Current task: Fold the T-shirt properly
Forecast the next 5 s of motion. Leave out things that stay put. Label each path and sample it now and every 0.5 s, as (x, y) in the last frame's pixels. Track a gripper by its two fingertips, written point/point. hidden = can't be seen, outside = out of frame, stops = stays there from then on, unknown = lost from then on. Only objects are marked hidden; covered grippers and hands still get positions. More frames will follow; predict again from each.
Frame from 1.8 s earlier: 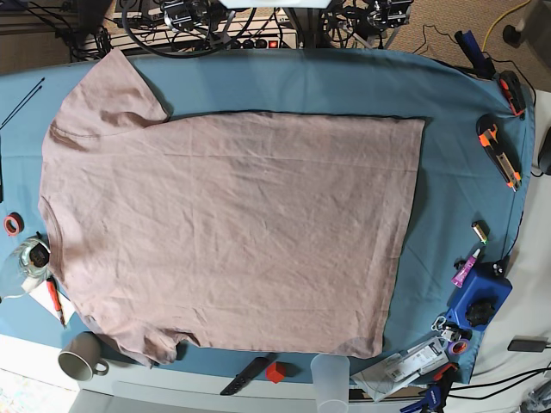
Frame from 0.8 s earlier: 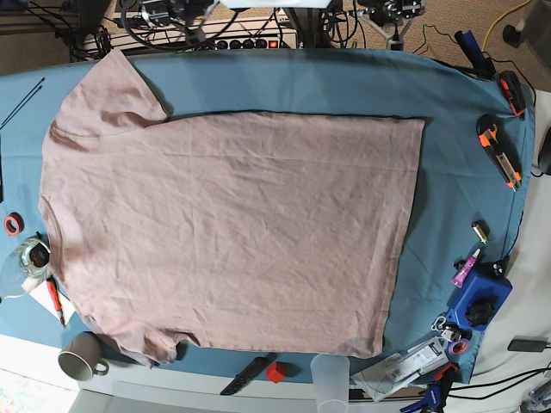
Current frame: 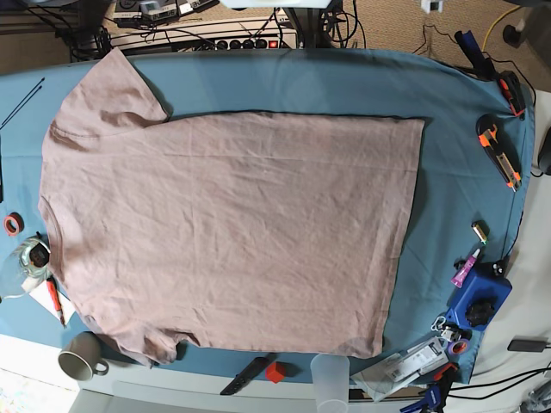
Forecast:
robot's left gripper: outside outside outside (431, 13)/(430, 13) (439, 59)/(438, 58) (451, 122)/(450, 122) (457, 139)/(432, 133) (457, 141)/(432, 134) (454, 141)/(430, 134) (455, 148)/(430, 142) (449, 148)/(425, 142)
robot's right gripper: outside outside outside outside (142, 43)/(142, 43) (126, 89)/(126, 90) (126, 89)/(104, 97) (68, 100)/(49, 98) (98, 70)/(85, 67) (120, 75)/(107, 73) (131, 76)/(119, 74)

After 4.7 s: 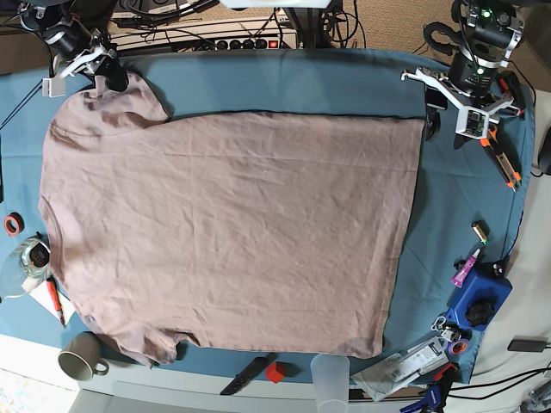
dusty pink T-shirt: (218, 227) (218, 227) (218, 227) (218, 228) (218, 227) (227, 212) (236, 198) (245, 184) (247, 184) (248, 184) (248, 191)
robot's left gripper: (455, 148)/(430, 141) (446, 142)/(421, 139) (436, 136)/(414, 136) (406, 135)/(388, 136) (397, 137)/(396, 138) (393, 113)/(392, 113) (418, 92)/(417, 92) (443, 80)/(441, 80) (442, 69)/(440, 69) (453, 95)/(451, 95) (422, 99)/(420, 99)
robot's right gripper: (132, 76)/(119, 74) (131, 76)/(119, 74) (131, 76)/(119, 74) (131, 76)/(119, 74) (124, 84)/(124, 84) (107, 60)/(106, 60) (109, 34)/(108, 34) (114, 16)/(113, 15) (109, 25)/(108, 25) (105, 55)/(104, 55) (90, 81)/(89, 81)

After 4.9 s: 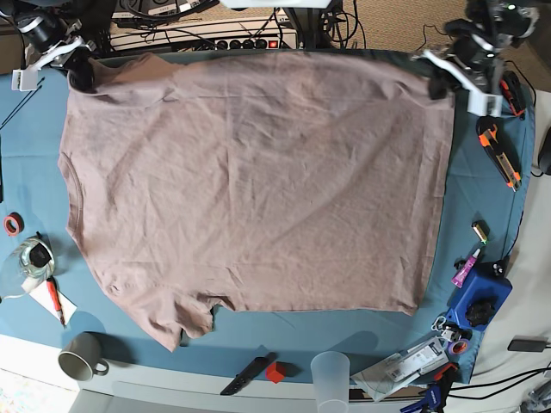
dusty pink T-shirt: (248, 187) (248, 202) (248, 211) (248, 219) (248, 224) (247, 230) stops
robot's left gripper: (438, 100)/(436, 100) (443, 111)/(441, 111) (444, 141)/(442, 141) (449, 161)/(447, 161) (439, 191)/(438, 191) (427, 227)/(425, 226) (427, 233)/(426, 233) (415, 240)/(413, 239) (414, 248)/(413, 248) (432, 253)/(411, 250) (457, 234)/(438, 234)
robot's right gripper: (94, 76)/(94, 76) (63, 109)/(62, 109) (75, 135)/(74, 135) (79, 151)/(78, 151) (82, 175)/(81, 175) (87, 198)/(86, 198) (96, 211)/(95, 210) (93, 211)/(92, 211) (93, 220)/(92, 220) (93, 246)/(82, 244) (85, 241)/(73, 240)

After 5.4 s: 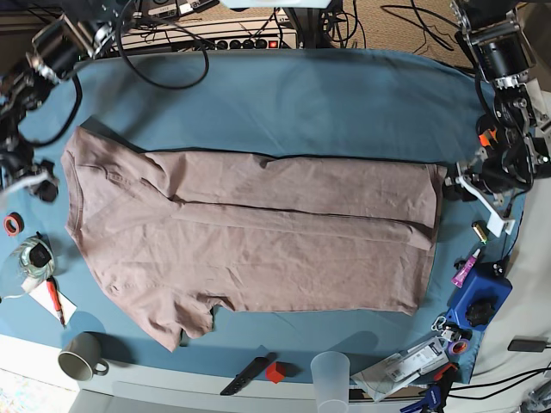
dusty pink T-shirt: (246, 233) (246, 233) (246, 233) (246, 233) (246, 233) (246, 233) (246, 233) (246, 233) (246, 232) (245, 231) (248, 212)
robot's left gripper: (464, 199)/(447, 201) (455, 196)/(439, 196) (456, 202)/(439, 201) (468, 187)/(449, 184) (467, 180)/(448, 176) (467, 183)/(448, 178) (461, 191)/(442, 188) (449, 189)/(430, 189) (432, 185)/(426, 186) (425, 176)/(424, 175) (448, 151)/(446, 150)
robot's right gripper: (60, 199)/(51, 195) (49, 166)/(41, 160) (61, 162)/(53, 157) (25, 155)/(17, 148) (76, 144)/(67, 138) (93, 148)/(86, 144) (94, 147)/(86, 143) (95, 145)/(88, 141) (95, 150)/(93, 149) (89, 154)/(88, 154) (72, 138)/(71, 138)

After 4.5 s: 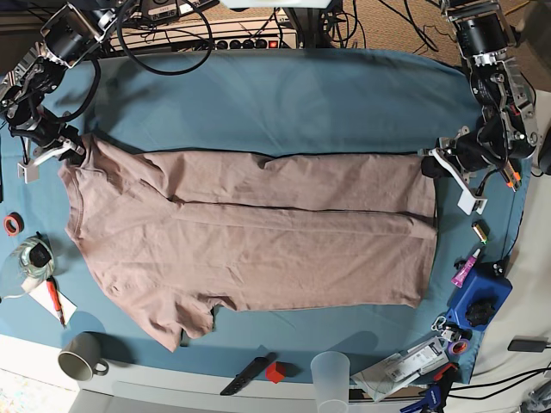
dusty pink T-shirt: (245, 231) (248, 212) (251, 194) (253, 178) (252, 173) (251, 168) stops
robot's left gripper: (425, 176)/(424, 175) (448, 151)/(446, 150) (449, 119)/(447, 119) (459, 114)/(457, 114) (461, 113)/(454, 111) (477, 144)/(457, 139) (485, 148)/(465, 142) (473, 119)/(449, 114) (457, 106)/(436, 105) (450, 100)/(431, 100) (444, 98)/(437, 98)
robot's right gripper: (89, 154)/(88, 154) (72, 138)/(71, 138) (81, 96)/(80, 96) (76, 84)/(75, 84) (74, 79)/(69, 78) (40, 117)/(35, 116) (55, 115)/(50, 114) (62, 100)/(48, 97) (63, 108)/(50, 105) stops

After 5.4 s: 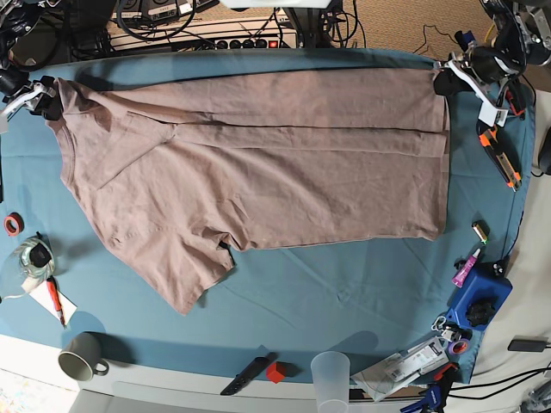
dusty pink T-shirt: (251, 166) (252, 164) (253, 162) (253, 162) (253, 162) (253, 162) (253, 162) (256, 161) (260, 159) stops
robot's left gripper: (441, 93)/(439, 93) (454, 93)/(453, 93) (456, 93)/(454, 93) (468, 112)/(446, 107) (478, 156)/(453, 149) (473, 152)/(449, 146) (467, 149)/(442, 144) stops
robot's right gripper: (63, 108)/(50, 105) (60, 111)/(47, 108) (50, 113)/(38, 110) (47, 123)/(35, 119) (61, 183)/(46, 180) (95, 261)/(78, 259) (119, 232)/(103, 231) (111, 215)/(109, 215) (113, 175)/(112, 175) (100, 173)/(87, 175) (102, 237)/(89, 237)

